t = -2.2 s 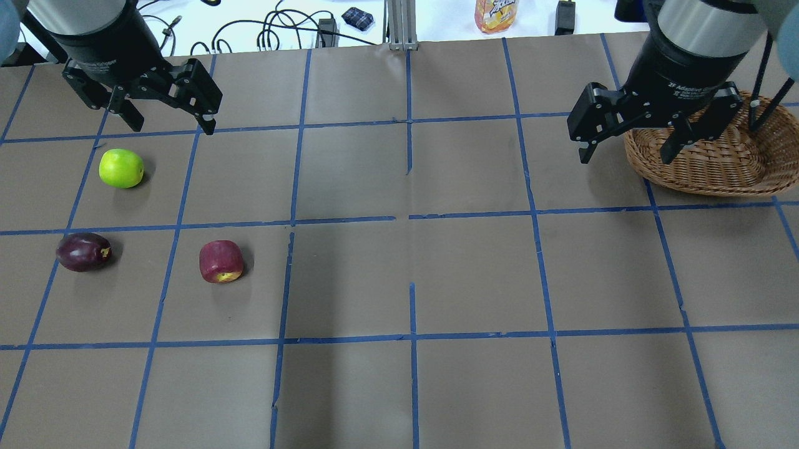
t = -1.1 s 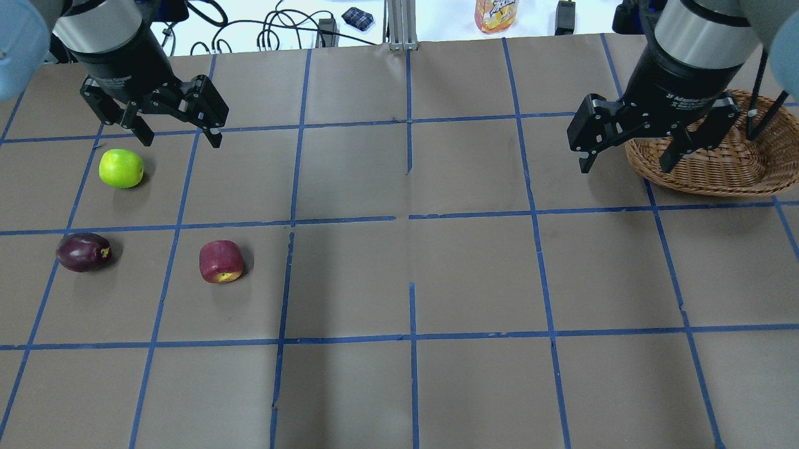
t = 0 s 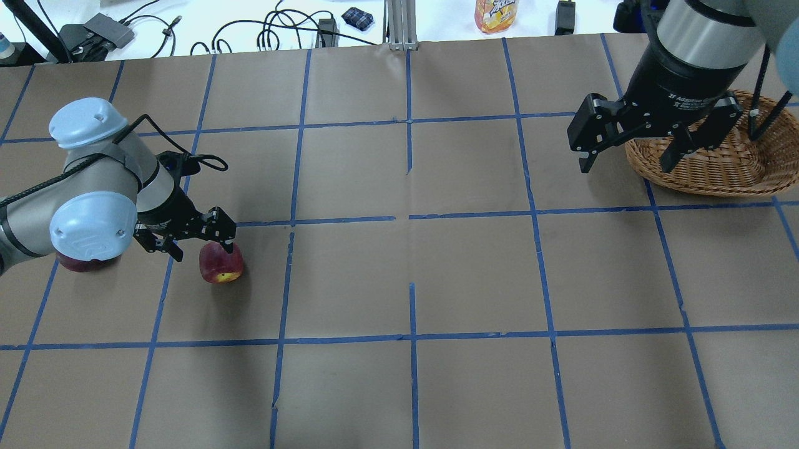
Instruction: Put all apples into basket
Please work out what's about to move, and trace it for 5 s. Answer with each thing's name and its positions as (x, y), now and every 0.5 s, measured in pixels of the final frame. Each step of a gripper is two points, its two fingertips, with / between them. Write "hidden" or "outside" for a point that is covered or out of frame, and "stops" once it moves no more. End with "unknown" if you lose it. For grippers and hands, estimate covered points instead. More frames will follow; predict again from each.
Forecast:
red apple: (221, 262) (221, 262) (222, 263) (269, 242) (329, 214) (388, 195) (412, 195) (424, 192) stops
robot's left gripper: (184, 256)/(230, 249) (195, 259)/(239, 251) (202, 266)/(243, 258) (202, 247)/(239, 241) (281, 209)/(319, 200) (372, 199)/(409, 187) (397, 200)/(433, 187) (387, 183)/(429, 168) (272, 158)/(319, 150) (98, 186)/(147, 183) (57, 219)/(102, 218)
robot's right gripper: (585, 167)/(659, 167) (586, 171)/(659, 170) (585, 175)/(658, 175) (585, 180)/(657, 180) (585, 179)/(658, 180) (585, 179)/(658, 179) (585, 179)/(658, 180) (585, 180)/(657, 180) (559, 145)/(624, 145) (460, 136)/(512, 134) (415, 158)/(461, 155)

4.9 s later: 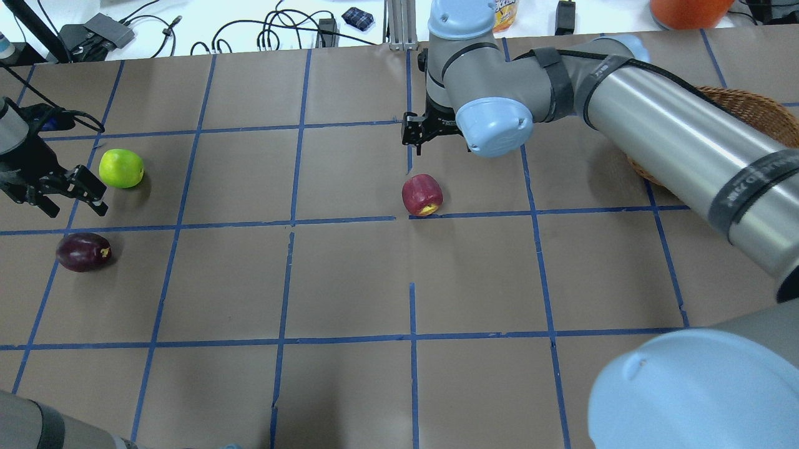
red apple: (422, 195) (422, 195) (422, 195) (424, 195) (445, 178) (548, 139) (658, 122) (715, 128) (704, 140) (707, 150) (694, 150)
dark purple apple: (84, 252) (84, 252) (84, 252) (85, 253) (86, 254) (90, 242) (165, 214) (326, 181) (399, 194) (418, 204) (423, 207)
robot's left gripper: (59, 214)/(104, 212) (48, 232)/(91, 232) (55, 238)/(96, 237) (65, 246)/(104, 245) (73, 254)/(112, 253) (73, 241)/(110, 242) (147, 197)/(186, 197) (305, 182)/(347, 173) (383, 196)/(422, 182) (396, 197)/(438, 183) (351, 160)/(396, 146)
robot's right gripper: (422, 151)/(468, 148) (407, 177)/(452, 173) (404, 190)/(447, 185) (406, 200)/(446, 195) (413, 187)/(450, 183) (540, 134)/(585, 133) (686, 121)/(732, 118) (693, 131)/(734, 127) (684, 133)/(731, 129) (659, 118)/(707, 111) (597, 108)/(647, 102)

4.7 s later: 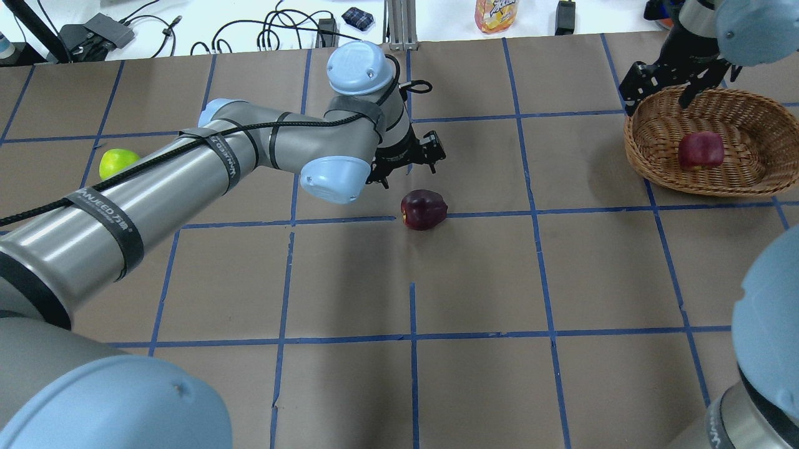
red apple: (700, 150) (689, 151) (685, 157) (683, 161) hidden hidden hidden hidden (683, 161) stops
dark purple apple: (423, 210) (423, 205) (424, 205) (424, 205) (424, 205) (424, 205) (424, 205) (426, 206) (432, 199) (477, 156) (643, 97)
green apple: (121, 168) (121, 168) (121, 168) (121, 168) (121, 168) (121, 168) (121, 168) (122, 169) (133, 156) (181, 137) (296, 152)
robot's left gripper: (388, 183)/(430, 169) (286, 144)/(333, 135) (133, 149)/(183, 146) (96, 166)/(144, 166) (98, 164)/(144, 169) (93, 163)/(138, 171) (98, 165)/(142, 173) (102, 167)/(142, 174) (105, 157)/(140, 164) (163, 134)/(199, 141) (281, 156)/(316, 151)
robot's right gripper: (630, 112)/(680, 105) (561, 106)/(612, 102) (459, 127)/(510, 126) (408, 159)/(456, 155) (402, 183)/(447, 178) (400, 192)/(444, 186) (400, 196)/(442, 189) (405, 208)/(445, 200) (405, 207)/(444, 200) (448, 156)/(491, 152) (614, 96)/(662, 92)

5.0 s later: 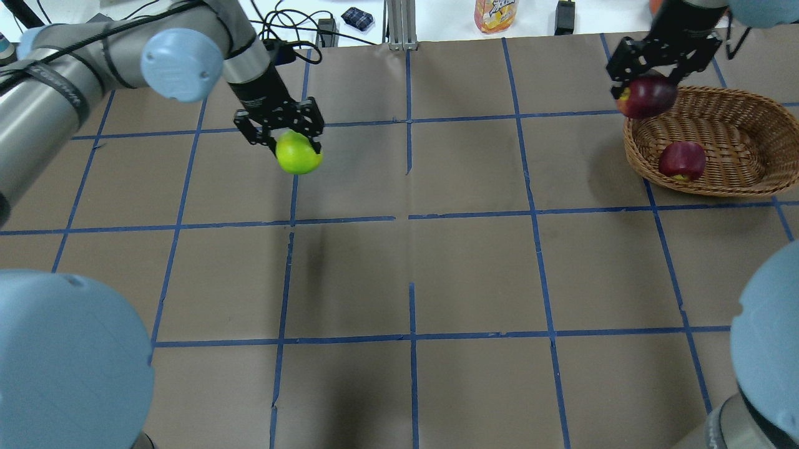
dark purple apple: (647, 96) (729, 112) (770, 129) (767, 151) (766, 157) (768, 156) hidden hidden (768, 156) stops
green apple: (298, 152) (368, 179) (403, 195) (413, 194) stops
robot's left gripper: (284, 156)/(319, 151) (375, 181)/(412, 179) (387, 193)/(422, 192) (387, 189)/(431, 188) (346, 144)/(395, 143) (238, 109)/(294, 110) (138, 121)/(203, 121) (147, 125)/(211, 124) stops
robot's right gripper: (618, 96)/(666, 92) (715, 112)/(758, 100) (744, 131)/(783, 117) (747, 133)/(789, 118) (726, 110)/(774, 95) (616, 88)/(669, 79) (480, 106)/(531, 106) (413, 143)/(460, 141) (398, 163)/(441, 161) (401, 180)/(442, 178) (401, 188)/(444, 186)

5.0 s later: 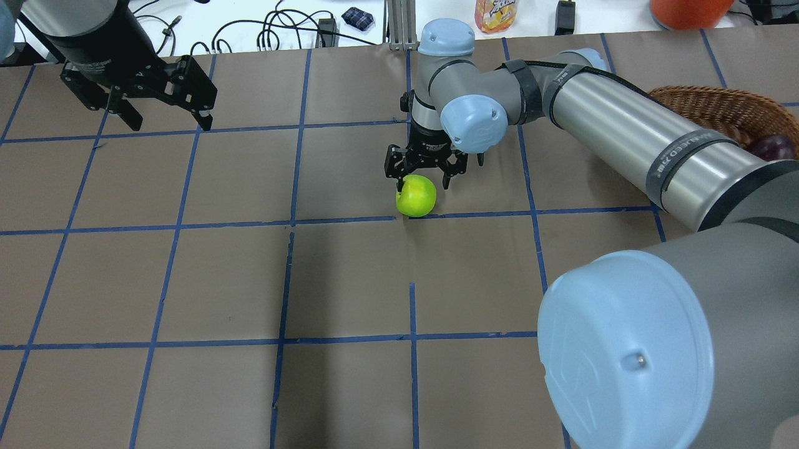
green apple: (416, 196) (421, 194) (486, 178) (589, 152) (692, 126) (735, 116) (729, 118) stops
robot's right gripper: (401, 189)/(444, 187) (406, 198)/(442, 197) (435, 162)/(472, 164) (597, 99)/(640, 99) (707, 105)/(749, 98) (721, 124)/(759, 117) (729, 112)/(778, 103) (723, 85)/(783, 77) (637, 83)/(707, 76) (573, 129)/(645, 127) (568, 163)/(640, 162)

